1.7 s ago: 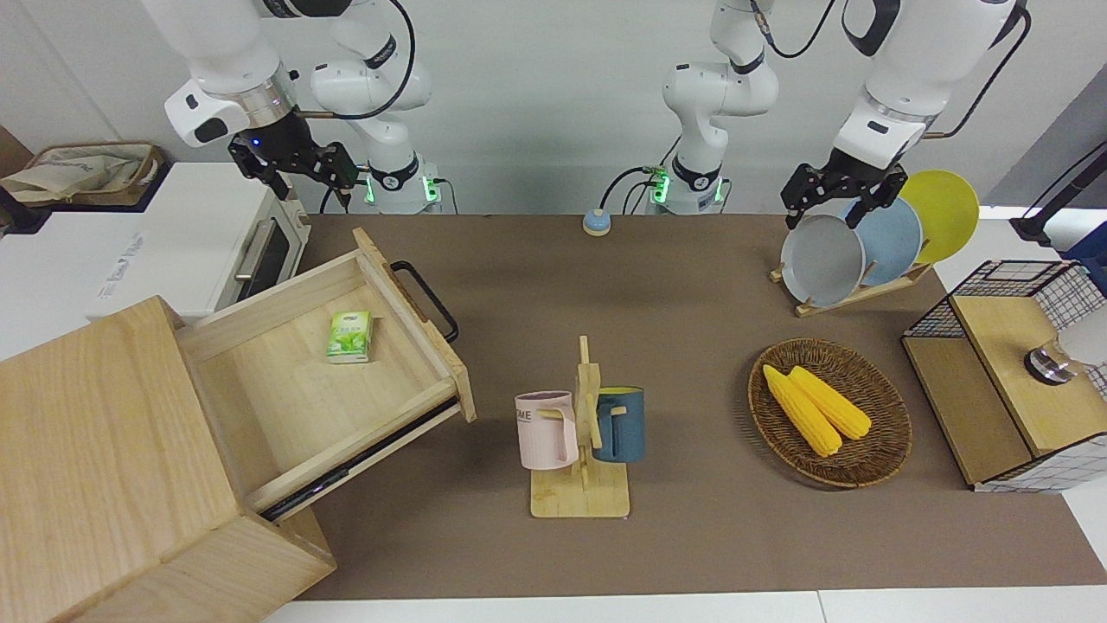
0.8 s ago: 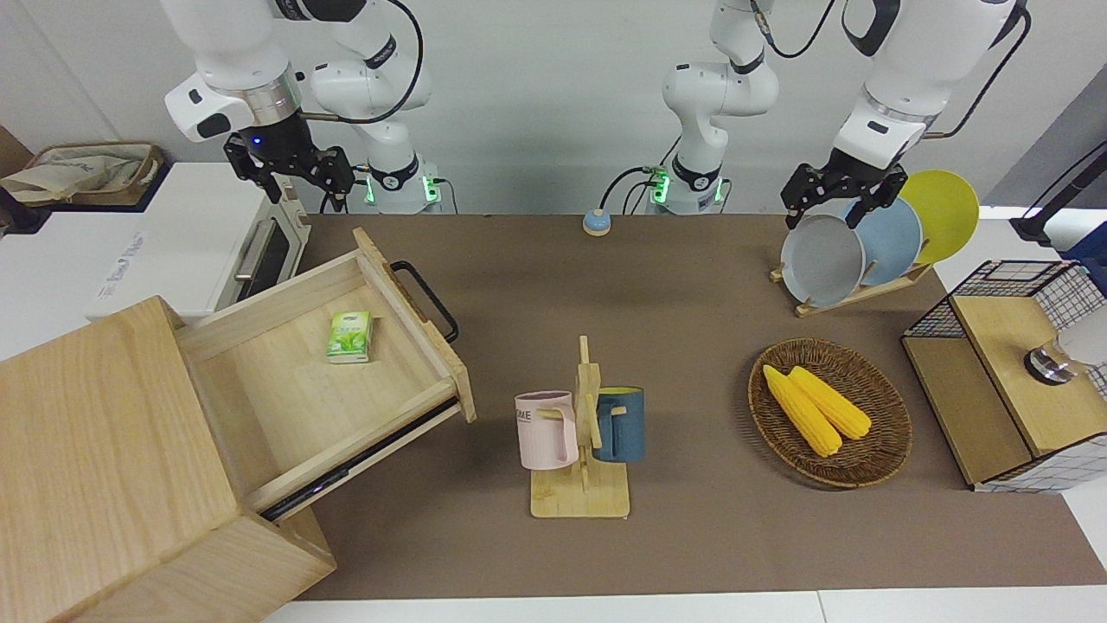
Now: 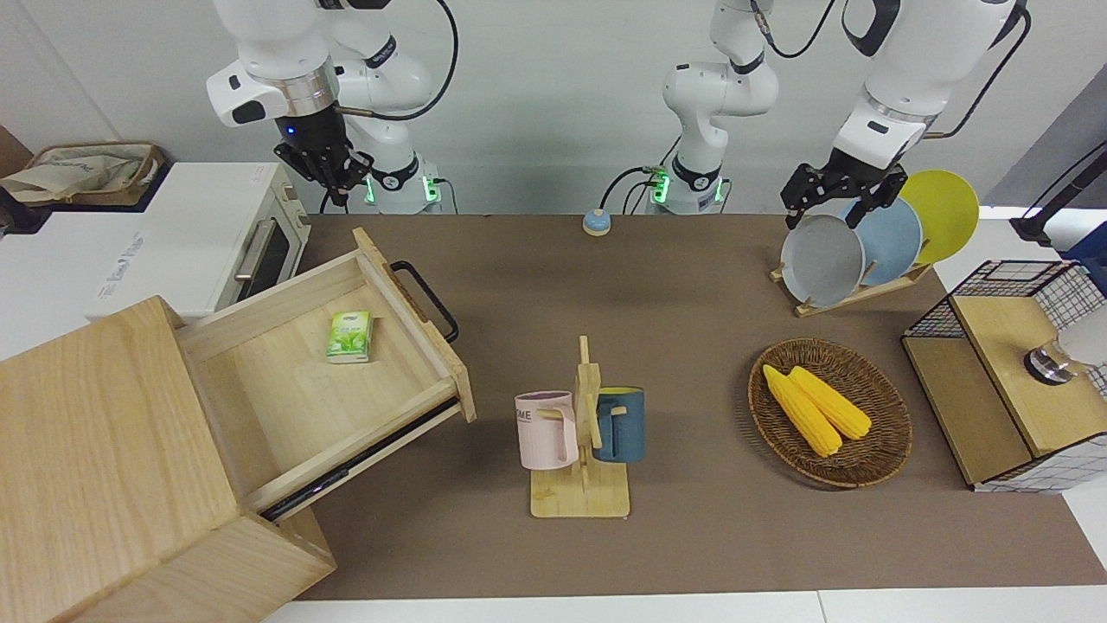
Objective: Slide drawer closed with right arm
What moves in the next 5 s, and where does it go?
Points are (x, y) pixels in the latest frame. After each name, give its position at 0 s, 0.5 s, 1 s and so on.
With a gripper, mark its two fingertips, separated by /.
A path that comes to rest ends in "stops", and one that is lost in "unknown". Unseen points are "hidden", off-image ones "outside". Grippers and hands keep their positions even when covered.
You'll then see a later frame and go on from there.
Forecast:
wooden drawer with black handle: (322, 370) (322, 370) (322, 370) (322, 370) (322, 370) (322, 370) (322, 370) (322, 370) (322, 370) (306, 378) (273, 395)
small green packet: (349, 336) (349, 336) (349, 336) (349, 336) (349, 336) (349, 336) (349, 336) (349, 336) (349, 336) (333, 344) (303, 360)
robot's right gripper: (341, 200)/(342, 200) (388, 191)/(388, 191) (432, 197)/(433, 197) (464, 210)/(465, 210) (472, 232)/(472, 232) (476, 253)/(477, 253) (473, 270)/(474, 271) (463, 281)/(463, 281) (443, 289)/(443, 289) (426, 297)/(427, 298) (395, 310)/(395, 311)

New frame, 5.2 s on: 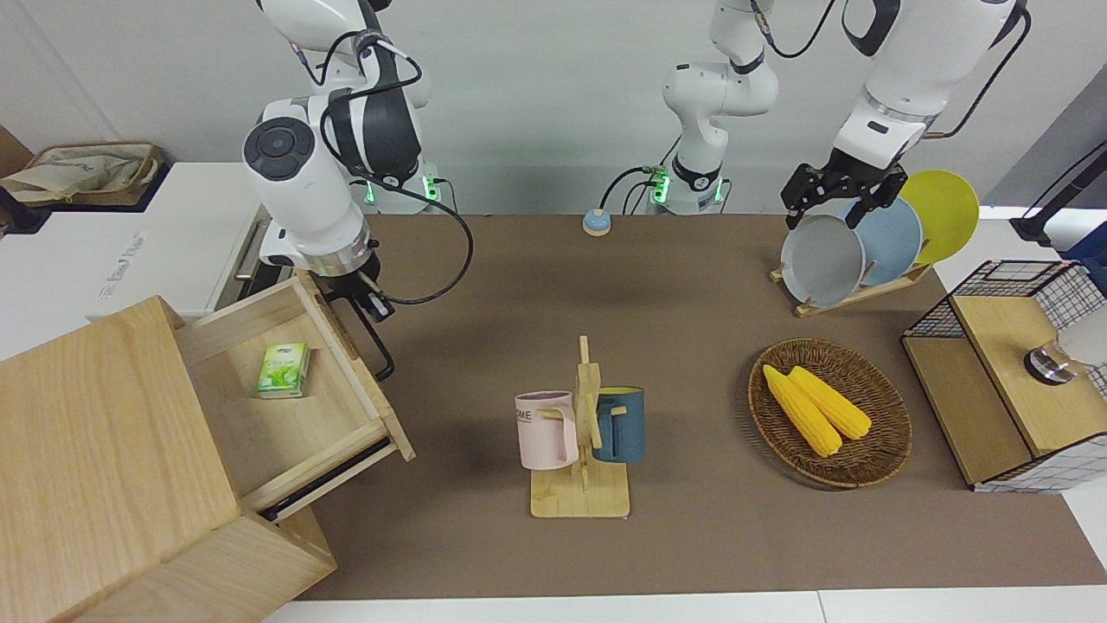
wooden drawer with black handle: (254, 405) (218, 425) (190, 440) (172, 449) (154, 459) (134, 470) (116, 479) stops
small green packet: (284, 370) (249, 388) (223, 401) hidden hidden hidden hidden hidden hidden hidden hidden
robot's right gripper: (379, 315)/(379, 316) (342, 321)/(342, 322) (320, 333)/(320, 333) (304, 344)/(304, 344) (293, 351)/(293, 351) (272, 359)/(272, 359) (255, 360)/(255, 361) (272, 354)/(272, 355) (287, 291)/(293, 297) (271, 234)/(321, 248) (255, 170)/(314, 179)

